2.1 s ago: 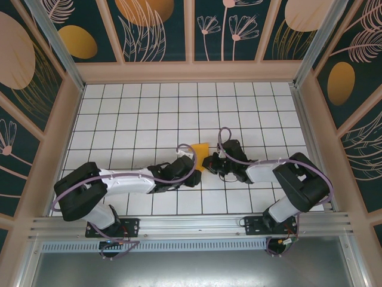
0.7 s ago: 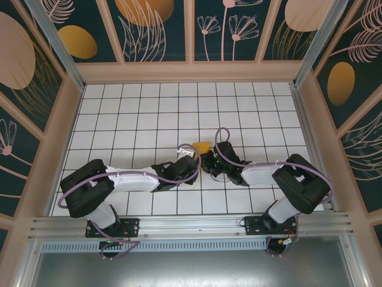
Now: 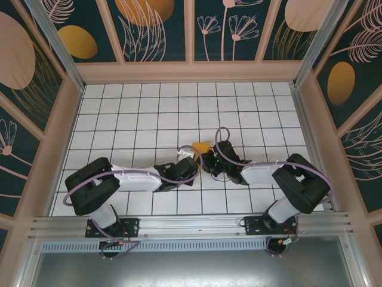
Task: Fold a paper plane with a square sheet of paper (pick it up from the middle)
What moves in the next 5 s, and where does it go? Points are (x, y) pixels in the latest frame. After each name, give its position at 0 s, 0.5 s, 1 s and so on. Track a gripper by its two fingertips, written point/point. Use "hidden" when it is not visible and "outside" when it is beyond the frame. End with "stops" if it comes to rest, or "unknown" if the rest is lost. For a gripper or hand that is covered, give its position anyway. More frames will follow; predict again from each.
robot's right gripper: (197, 160)/(198, 162) (197, 161)/(199, 163) (206, 152)/(213, 157) (209, 158)/(210, 159) (197, 158)/(198, 158) stops

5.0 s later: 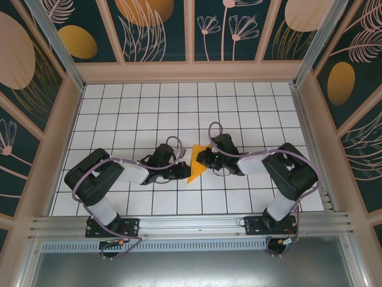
robot's left gripper: (192, 173)/(192, 173) (193, 173)/(193, 173) (192, 173)/(192, 173) (192, 173)/(192, 173) (191, 173)/(192, 173) (189, 172)/(191, 171) (183, 171)/(187, 170) (187, 165)/(190, 164) (189, 169)/(193, 168) (189, 170)/(189, 170) (189, 170)/(189, 170)

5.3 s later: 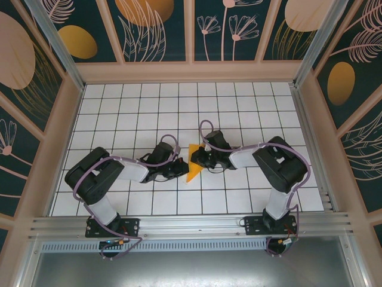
robot's left gripper: (189, 170)/(189, 170) (188, 171)/(190, 170) (187, 172)/(189, 171) (187, 173)/(188, 172) (189, 163)/(190, 163) (193, 167)/(195, 167) (193, 173)/(193, 173) (191, 176)/(192, 176) (187, 183)/(187, 183) (187, 173)/(188, 173) (192, 172)/(192, 171)

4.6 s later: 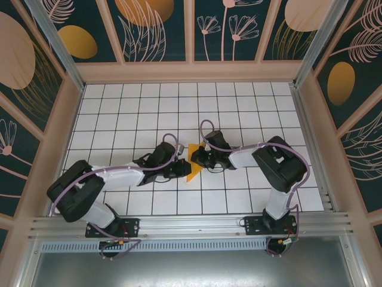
robot's left gripper: (191, 170)/(192, 170) (191, 172)/(191, 171) (191, 172)/(191, 172) (191, 172)/(191, 172) (191, 172)/(191, 172) (191, 172)/(191, 172) (191, 172)/(191, 172) (191, 172)/(191, 172) (191, 172)/(191, 172) (188, 174)/(188, 174) (194, 162)/(195, 162)
robot's right gripper: (192, 159)/(193, 160) (192, 159)/(193, 160) (196, 149)/(196, 149) (194, 157)/(195, 157) (202, 145)/(202, 145) (205, 132)/(206, 132) (198, 149)/(198, 150) (210, 135)/(210, 135) (196, 147)/(196, 147) (196, 155)/(197, 155) (196, 154)/(197, 155)

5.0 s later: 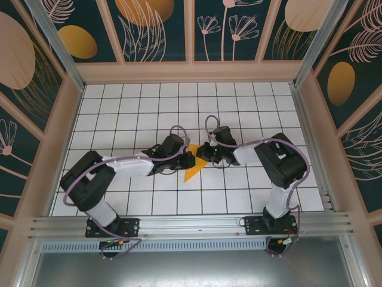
robot's left gripper: (194, 162)/(195, 162) (188, 172)/(189, 172) (185, 170)/(186, 170) (190, 176)/(192, 176) (185, 182)/(186, 181) (186, 169)/(188, 169) (193, 167)/(196, 166) (182, 178)/(185, 177) (192, 164)/(194, 163) (189, 173)/(189, 173) (189, 173)/(189, 173)
robot's right gripper: (196, 154)/(197, 155) (197, 154)/(197, 155) (196, 154)/(197, 155) (196, 154)/(197, 155) (196, 154)/(197, 155) (196, 154)/(197, 155) (196, 154)/(197, 155) (196, 154)/(197, 154) (196, 154)/(197, 154) (197, 153)/(198, 153) (191, 160)/(191, 160)

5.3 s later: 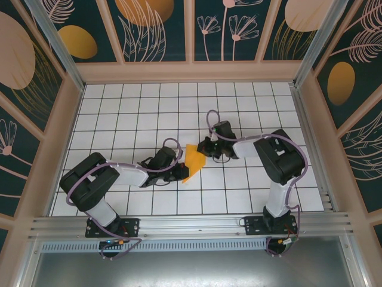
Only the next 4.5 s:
robot's left gripper: (188, 173)/(188, 173) (189, 175)/(189, 175) (189, 162)/(194, 161) (183, 160)/(190, 160) (182, 163)/(188, 163) stops
robot's right gripper: (198, 150)/(198, 150) (209, 134)/(210, 135) (211, 153)/(216, 156) (204, 159)/(211, 164) (203, 161)/(209, 166) (202, 161)/(208, 166) (200, 159)/(205, 164) (196, 157)/(201, 163) (190, 153)/(196, 158) (191, 156)/(194, 158)

